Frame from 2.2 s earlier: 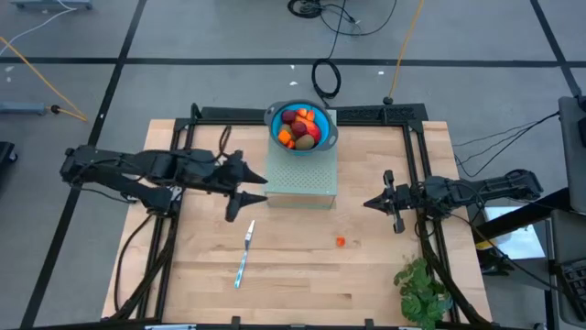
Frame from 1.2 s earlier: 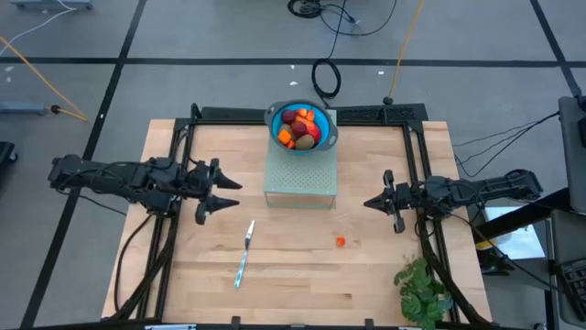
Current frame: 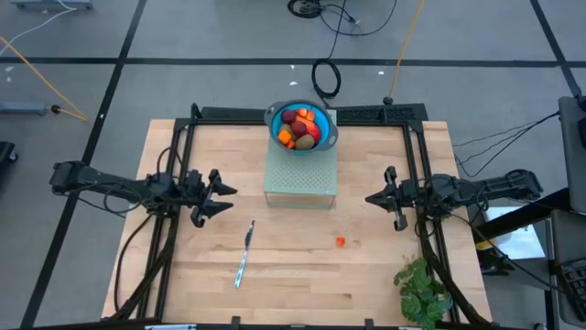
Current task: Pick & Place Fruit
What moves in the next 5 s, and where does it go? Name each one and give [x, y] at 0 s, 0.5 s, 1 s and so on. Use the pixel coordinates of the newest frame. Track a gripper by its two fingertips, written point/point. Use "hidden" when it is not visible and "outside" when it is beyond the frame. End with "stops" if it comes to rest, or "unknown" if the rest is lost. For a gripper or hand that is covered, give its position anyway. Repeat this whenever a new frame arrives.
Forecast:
robot's right gripper: [365, 199]/[365, 199] [365, 199]/[365, 199] [360, 202]/[360, 202] [349, 203]/[349, 203] [342, 229]/[342, 229] [338, 244]/[338, 244] [341, 243]/[340, 241] [343, 246]/[339, 236] [341, 249]/[336, 238] stops

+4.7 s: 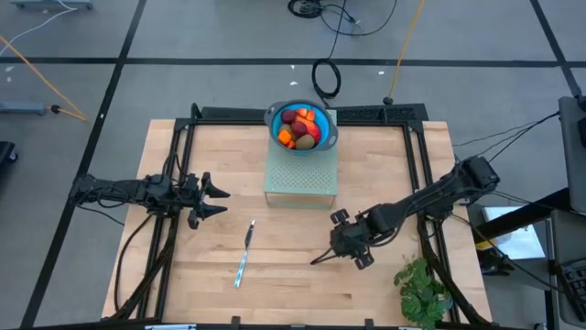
small red strawberry: hidden hidden hidden hidden hidden hidden hidden [282, 231] [279, 221] [278, 197] [291, 149]
robot's right gripper: [343, 250]/[338, 240] [341, 249]/[336, 239] [339, 246]/[335, 236] [341, 246]/[336, 236] [340, 245]/[337, 237] [331, 246]/[328, 239] [306, 247]/[304, 239] [281, 239]/[280, 229] [274, 224]/[274, 214] [273, 209]/[273, 199] [284, 153]/[286, 144]

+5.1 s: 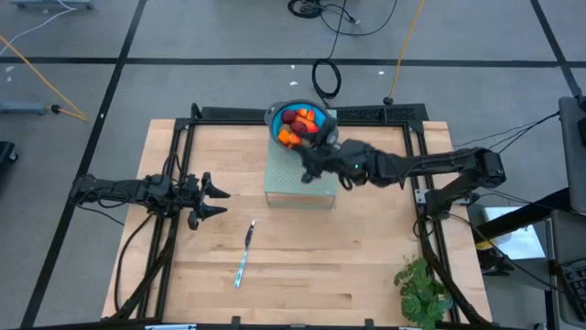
small red strawberry: [295, 138] [314, 123] [320, 124] [318, 129] [320, 124] [319, 123] [315, 119] [313, 123] hidden hidden [318, 138]
robot's right gripper: [290, 143]/[293, 135] [314, 119]/[318, 111] [314, 126]/[318, 119] [314, 134]/[317, 126] [316, 126]/[320, 120] [314, 129]/[318, 123] [310, 123]/[314, 117] [309, 126]/[313, 121] [311, 129]/[315, 124] [309, 129]/[316, 122] [307, 134]/[313, 126]

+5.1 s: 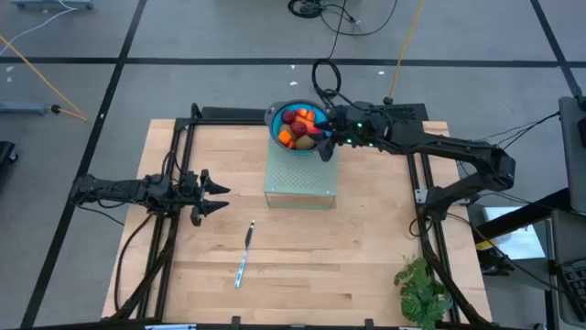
robot's right gripper: [308, 134]/[314, 126] [328, 138]/[330, 134] [346, 149]/[346, 149] [364, 159]/[364, 159] [380, 167]/[380, 167] [386, 171]/[386, 171] [380, 175]/[380, 175] [372, 180]/[372, 180] stops

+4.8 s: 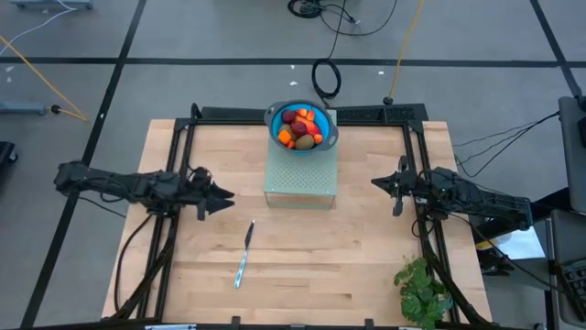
robot's left gripper: [235, 195]/[235, 203] [242, 200]/[247, 206] [246, 212]/[255, 217] [244, 232]/[255, 236] [238, 250]/[250, 252] [235, 265]/[248, 266] [231, 268]/[245, 270] [234, 268]/[247, 272] [237, 265]/[250, 268] [238, 265]/[252, 267] [233, 269]/[247, 269]

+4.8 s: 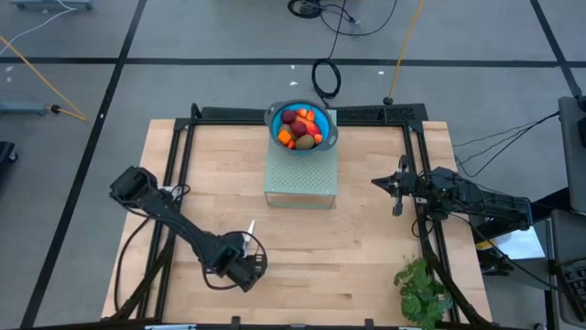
silver table knife: [245, 254] [245, 254] [245, 254] [245, 254] [244, 254] [244, 254] [248, 250] [254, 246] [262, 236] [273, 219] [284, 216]
robot's left gripper: [236, 267]/[250, 268] [230, 272]/[244, 271] [230, 274]/[244, 274] [233, 277]/[246, 279] [239, 278]/[242, 279] [239, 278]/[241, 278] [239, 275]/[240, 275] [247, 272]/[249, 273] [252, 264]/[254, 265] [253, 238]/[254, 240] [260, 222]/[261, 224]

